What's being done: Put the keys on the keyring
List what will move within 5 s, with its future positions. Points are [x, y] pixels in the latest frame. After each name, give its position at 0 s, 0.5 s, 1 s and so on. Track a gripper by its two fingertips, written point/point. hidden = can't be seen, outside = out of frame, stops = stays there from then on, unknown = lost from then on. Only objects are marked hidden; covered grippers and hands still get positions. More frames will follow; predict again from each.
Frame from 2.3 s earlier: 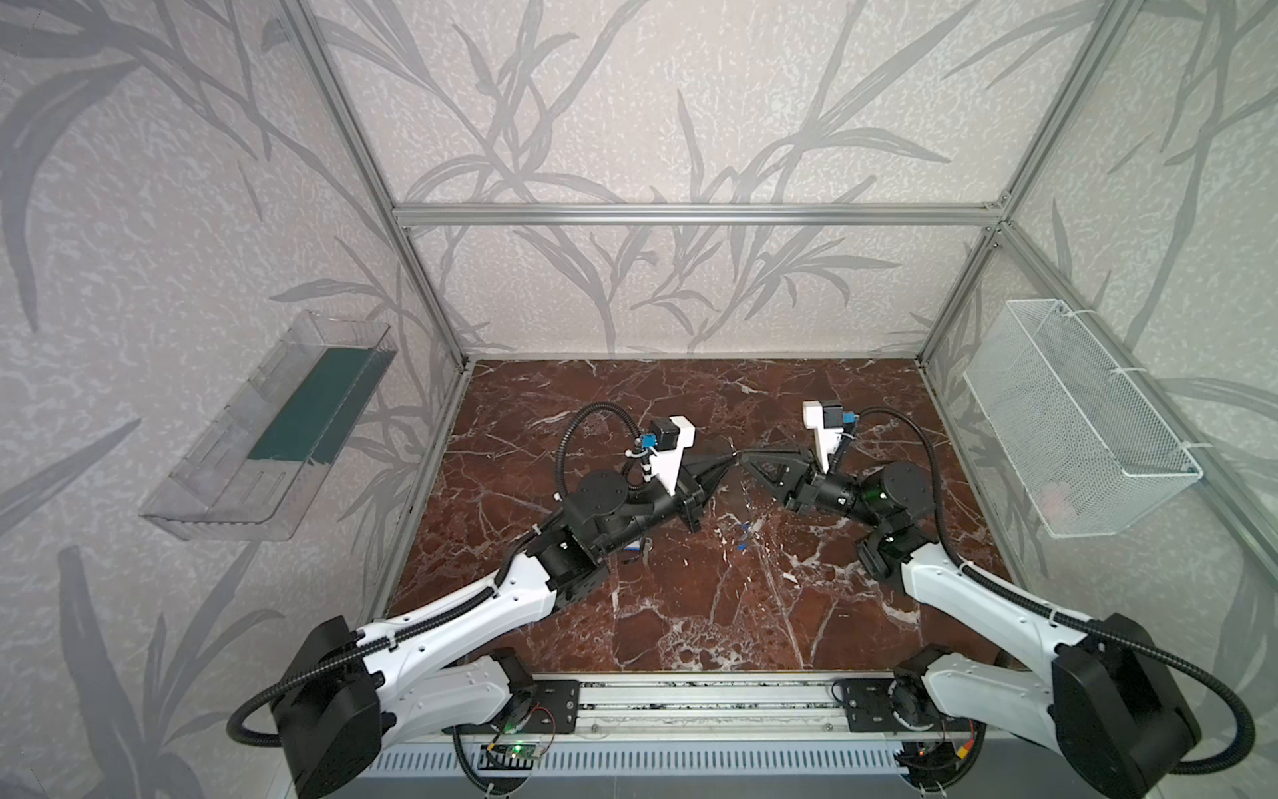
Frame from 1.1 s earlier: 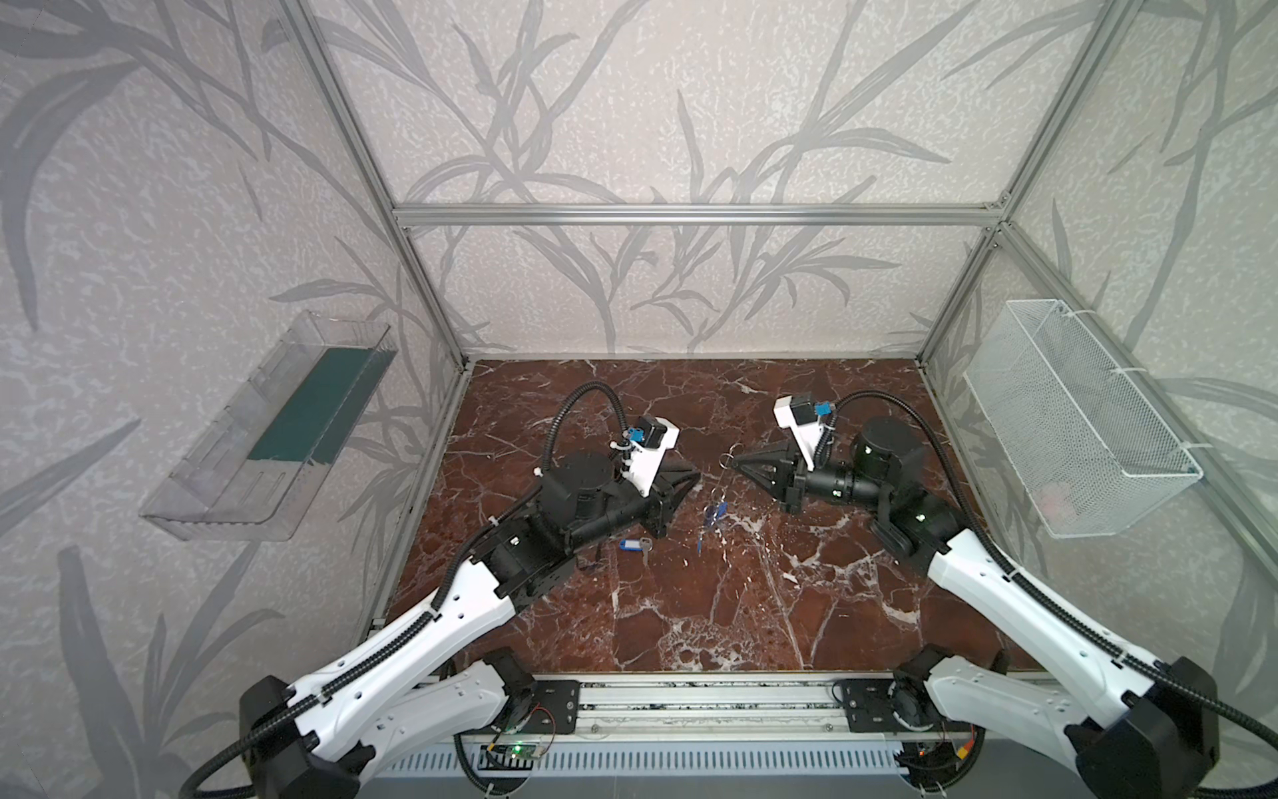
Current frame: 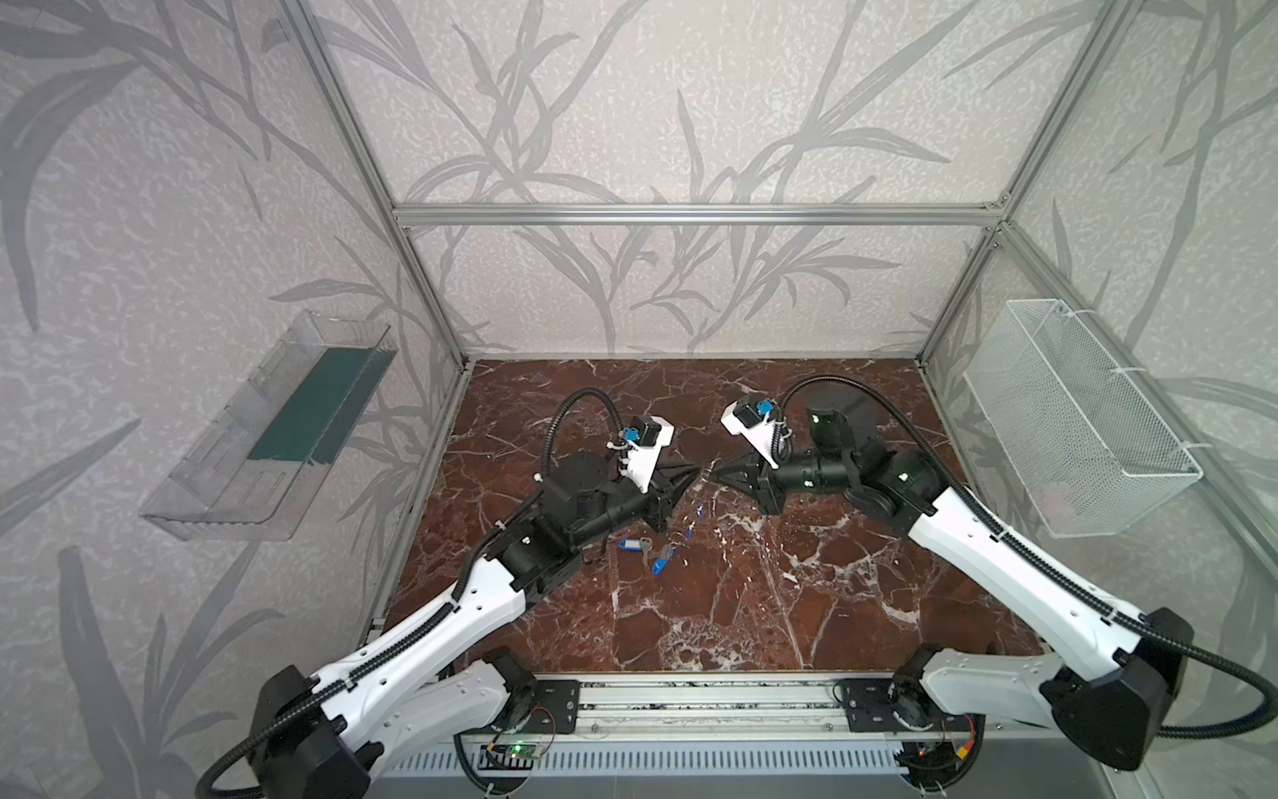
key with blue head: [663, 561] [705, 552] [699, 559] [699, 565] [706, 559] [713, 550] [721, 553] [723, 561] [719, 557] [715, 549] [707, 550]

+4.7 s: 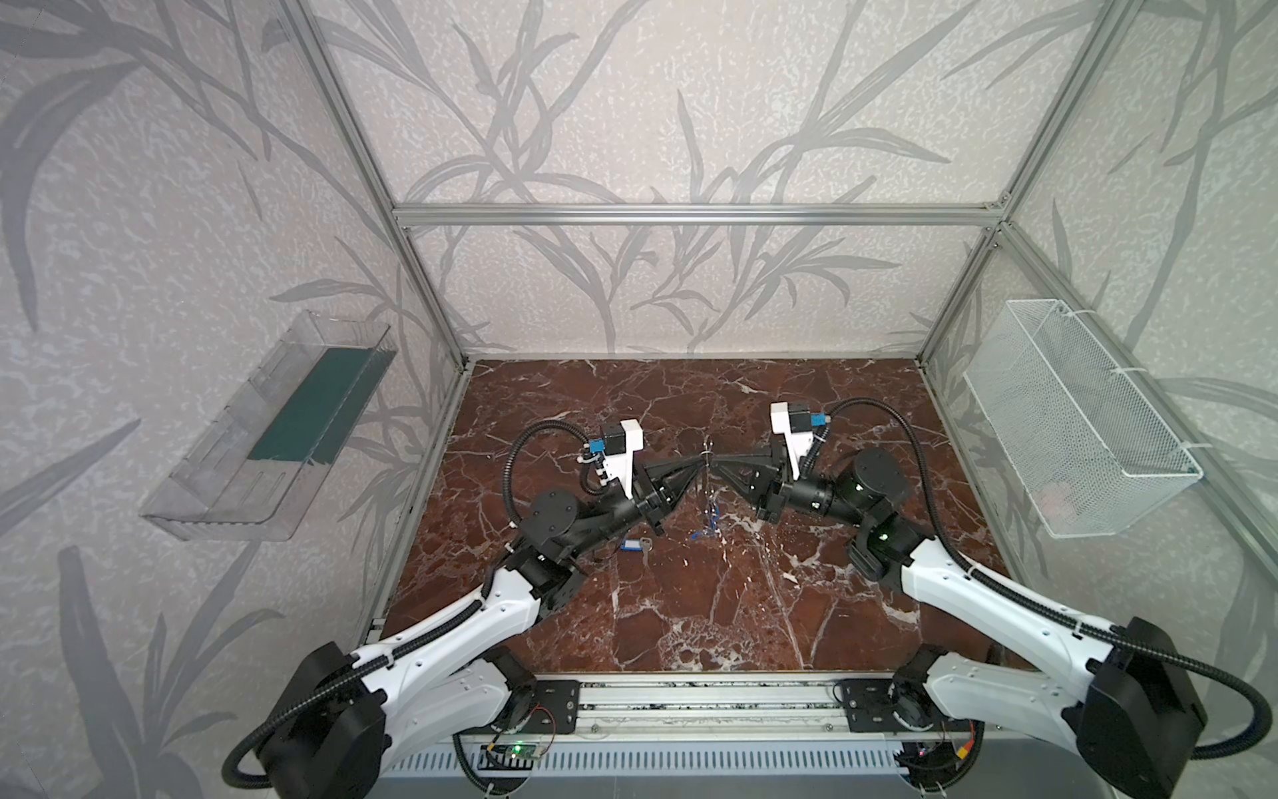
metal keyring with perforated strip: [709, 487] [721, 499] [725, 511] [723, 513] [723, 513] [715, 499] stops
key with blue head: [705, 533] [709, 561] [716, 564] [722, 557] [718, 564] [718, 548] [717, 547] [725, 554] [731, 557] [729, 560] [717, 540]
left gripper: [707, 455]/[707, 459] [707, 474]/[708, 481] [711, 484]/[713, 493] [718, 487]/[718, 497] [721, 491]/[721, 496] [713, 472]/[713, 476] stops
right gripper: [709, 457]/[711, 463] [723, 471]/[723, 476] [728, 489]/[728, 493] [727, 493]/[727, 497] [727, 492]/[727, 497] [749, 471]/[749, 480] [745, 461]/[745, 472] [734, 461]/[732, 471] [723, 461]/[722, 470] stops

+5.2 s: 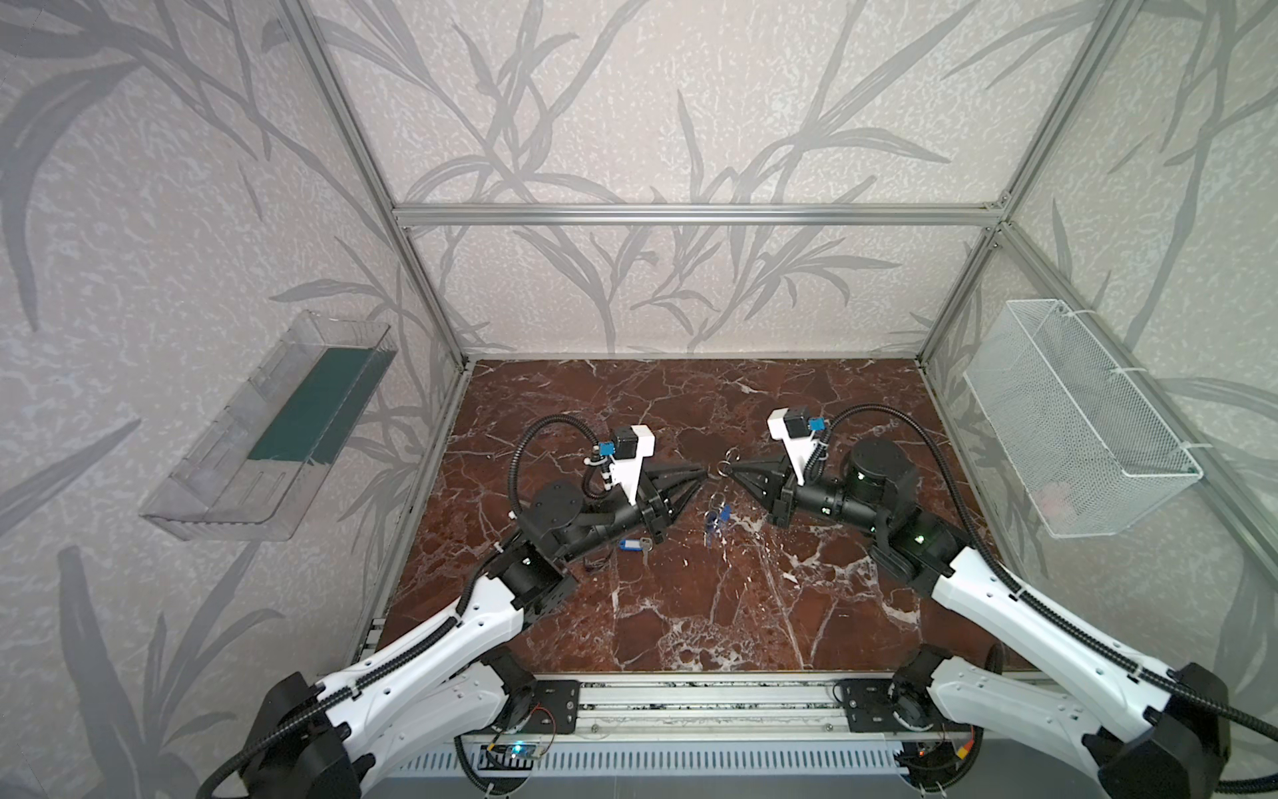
key with blue head: [711, 525] [719, 543] [715, 553] [713, 552] [725, 560] [729, 551] [728, 541] [726, 539] [726, 545] stops
right gripper: [725, 465]/[725, 469] [723, 469]/[723, 473] [722, 471]/[722, 475] [724, 471]/[724, 475] [728, 469]/[728, 473] [729, 466]/[729, 473] [740, 458]/[740, 469] [755, 449]/[754, 461] [744, 455]/[742, 467] [725, 465]/[723, 477] [717, 466]/[717, 475]

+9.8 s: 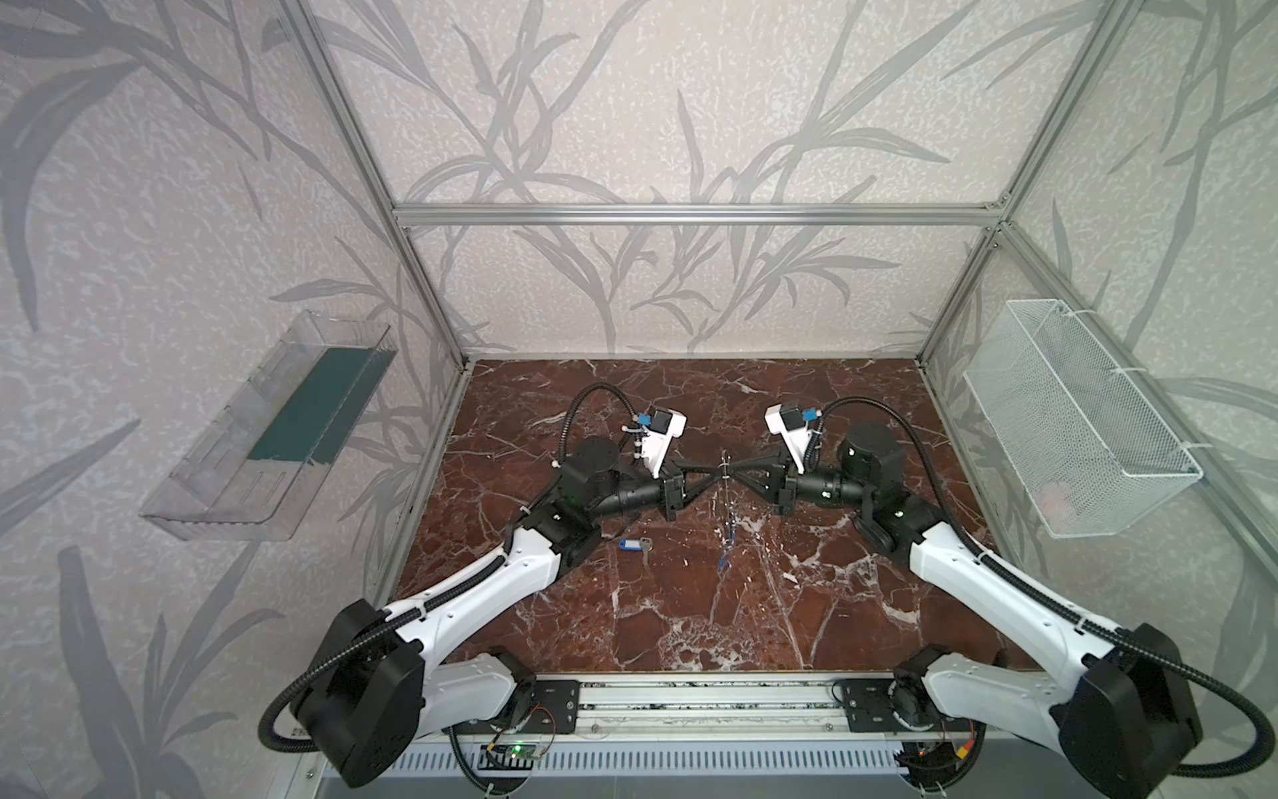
metal keyring with perforated strip: [727, 497] [713, 493] [679, 491] [646, 485] [623, 483] [623, 483] [627, 483] stops
key with blue head: [725, 559] [727, 541] [687, 529] [661, 522] [631, 521] [629, 521] [639, 521] [645, 521] stops
key with blue label tag: [635, 545] [635, 545] [635, 545] [635, 545] [635, 545] [633, 543] [689, 533] [724, 540] [733, 547] stops
left gripper: [723, 469]/[723, 473] [705, 463]/[705, 467] [669, 461]/[669, 465] [630, 455]/[630, 459] [609, 455]/[609, 459] [609, 455]/[609, 459] [612, 455]/[612, 459] stops
right gripper: [729, 465]/[729, 473] [757, 451]/[753, 465] [743, 457]/[735, 469] [678, 517]/[673, 528] [645, 553]/[641, 563] [637, 547]/[637, 555] [694, 547]/[693, 555] [737, 551]/[739, 559] stops

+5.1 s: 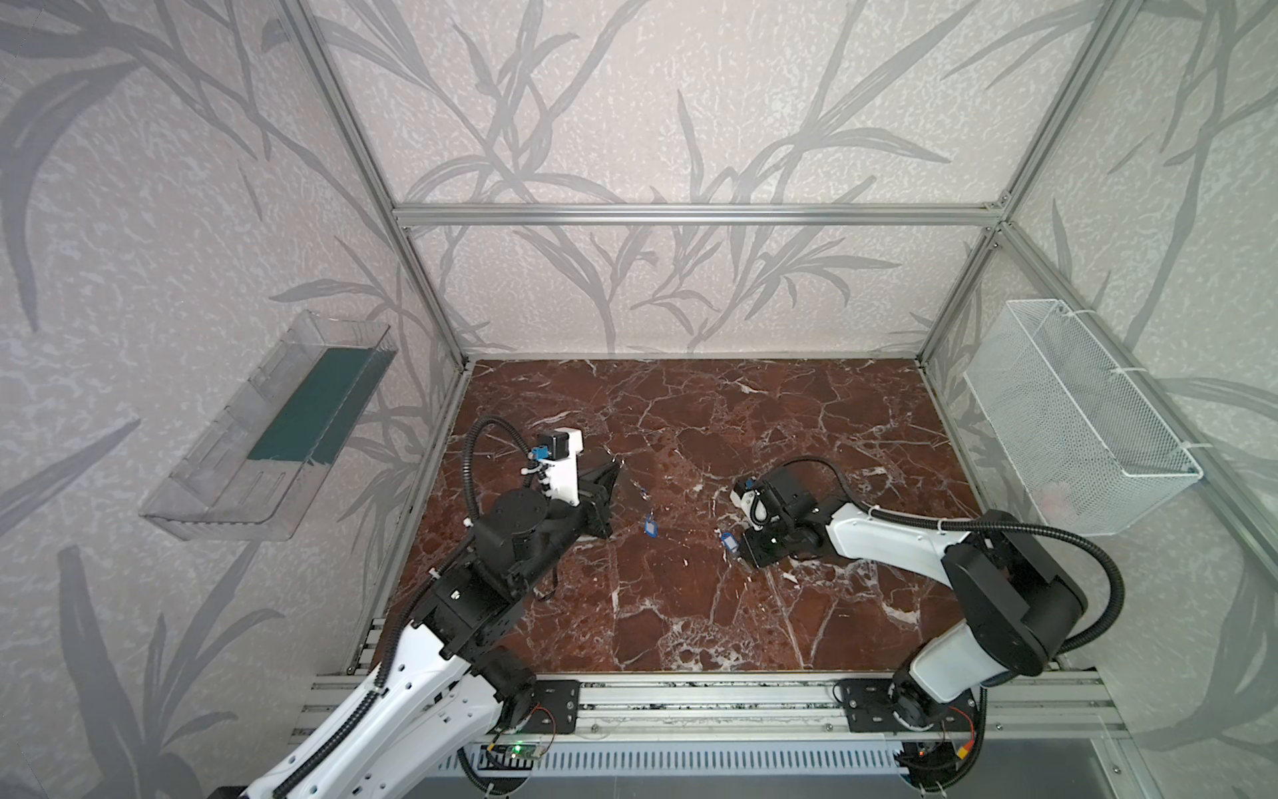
right gripper: [739, 549]/[745, 557] [740, 549]/[746, 557] [742, 549]/[746, 556] [744, 559]/[748, 565] [748, 568]/[752, 572] [753, 570]/[757, 574] [751, 572]/[755, 576] [749, 571]/[753, 575] [739, 553]/[743, 557] [720, 519]/[724, 523] [727, 535]/[731, 539]

